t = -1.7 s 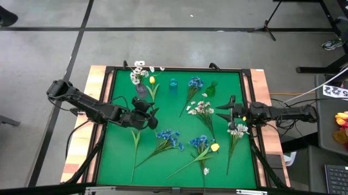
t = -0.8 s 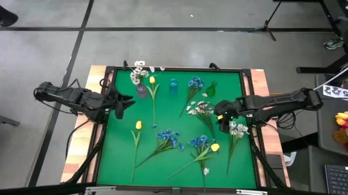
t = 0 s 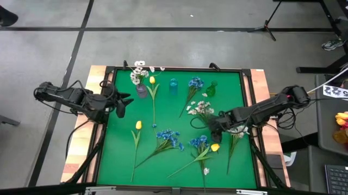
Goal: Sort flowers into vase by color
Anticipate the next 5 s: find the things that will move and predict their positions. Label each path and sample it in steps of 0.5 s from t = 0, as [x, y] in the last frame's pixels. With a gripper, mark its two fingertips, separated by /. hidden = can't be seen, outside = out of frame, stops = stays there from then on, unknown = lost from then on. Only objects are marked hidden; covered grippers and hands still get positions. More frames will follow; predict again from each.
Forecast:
white flower bunch: [204, 115] [204, 114] [200, 116] [192, 109] [185, 102] [179, 96] [174, 96] [169, 98] [167, 98] [164, 96] [161, 94]
robot's left gripper: [131, 95]/[134, 99] [131, 97]/[134, 101] [131, 97]/[134, 101] [131, 97]/[134, 101] [131, 97]/[134, 101] [142, 95]/[144, 101] [152, 96]/[154, 103] [156, 97]/[157, 104] [160, 97]/[161, 104] [163, 98]/[163, 104] [163, 99]/[163, 99]
robot's right gripper: [210, 135]/[213, 127] [208, 133]/[212, 127] [211, 127]/[212, 127] [202, 117]/[202, 117] [185, 96]/[185, 95] [171, 94]/[171, 93] [165, 96]/[165, 95] [161, 98]/[161, 97] stops

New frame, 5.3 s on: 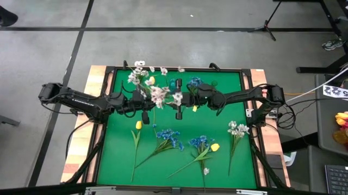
white flower bunch: [159, 93] [154, 79] [137, 68] [133, 72] [138, 83] [147, 97] [146, 94] [141, 86] [138, 82] [126, 83] [115, 84]
robot's left gripper: [162, 98]/[162, 98] [151, 90]/[151, 90] [139, 84]/[139, 84] [133, 84]/[134, 84] [139, 94]/[139, 94] [139, 91]/[139, 91] [138, 87]/[138, 87] [137, 84]/[137, 84] [137, 85]/[138, 85] [139, 86]/[139, 86] [133, 85]/[133, 86]
robot's right gripper: [160, 103]/[160, 98] [172, 107]/[171, 100] [180, 106]/[178, 99] stops

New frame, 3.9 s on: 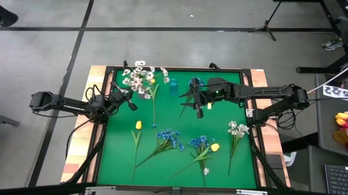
white flower bunch: [140, 81] [129, 83] [118, 84] [118, 86] [125, 87] [130, 91] [130, 93] [131, 95] [134, 95] [137, 96] [137, 100]
robot's left gripper: [137, 85]/[137, 85] [139, 86]/[139, 86] [136, 85]/[136, 85] [134, 89]/[134, 89] [142, 92]/[142, 92] [149, 95]/[149, 95] [148, 97]/[148, 97] [151, 98]/[151, 98] [152, 98]/[153, 99] [154, 97]/[155, 98] [156, 98]/[156, 102]
robot's right gripper: [180, 104]/[179, 97] [180, 104]/[179, 97] [180, 104]/[179, 98] [169, 107]/[168, 100] [156, 105]/[154, 99] [153, 103]/[152, 96] [152, 100]/[152, 93] [152, 99]/[152, 93] [153, 95]/[153, 95] [155, 96]/[155, 95] [156, 95]/[156, 95]

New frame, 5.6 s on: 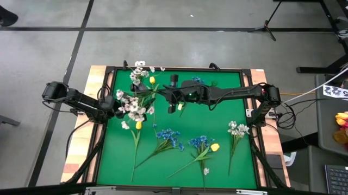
white flower bunch: [136, 105] [136, 104] [136, 103] [135, 100] [135, 97] [135, 97] [134, 97] [126, 87] [127, 89] [127, 96] [126, 99]
robot's left gripper: [153, 91]/[155, 99] [153, 89]/[155, 96] [153, 86]/[155, 93] [153, 82]/[155, 88] [157, 81]/[160, 88] [156, 78]/[159, 85] [156, 78]/[159, 84] [157, 80]/[158, 80] [156, 79]/[156, 79] [151, 84]/[151, 84] [140, 90]/[140, 90]
robot's right gripper: [157, 90]/[157, 90] [157, 93]/[157, 93] [158, 90]/[158, 89] [159, 83]/[159, 82] [159, 78]/[159, 78] [160, 80]/[160, 80] [160, 80]/[160, 80] [160, 79]/[160, 79] [164, 84]/[164, 78] [188, 77]/[189, 71] [203, 73]/[204, 67]

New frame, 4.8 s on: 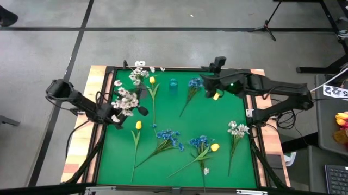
white flower bunch: [126, 100] [127, 97] [115, 93] [115, 91] [117, 90] [120, 89] [116, 90] [110, 92] [82, 94] [57, 106] [86, 86]
robot's left gripper: [142, 89]/[142, 89] [135, 86]/[135, 86] [130, 86]/[130, 86] [131, 83]/[131, 83] [132, 83]/[132, 83] [131, 80]/[131, 80] [131, 80]/[131, 80] [131, 85]/[131, 85] [121, 92]/[121, 92] [94, 122]/[94, 122] [127, 96]/[127, 96]

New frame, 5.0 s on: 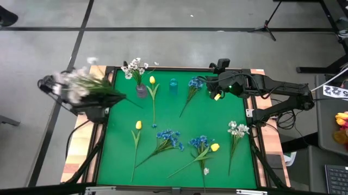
white flower bunch: [86, 86] [126, 77] [124, 76] [125, 76] [133, 76] [137, 78] [139, 79] [138, 77] [139, 77] [140, 85] [140, 85]
robot's left gripper: [127, 96]/[127, 96] [143, 85]/[143, 85] [135, 79]/[135, 79] [136, 78]/[136, 78] [140, 82]/[140, 82] [142, 87]/[142, 87] [141, 83]/[141, 83] [142, 88]/[142, 88] [141, 86]/[141, 86] [141, 84]/[144, 87] [140, 83]/[145, 89]

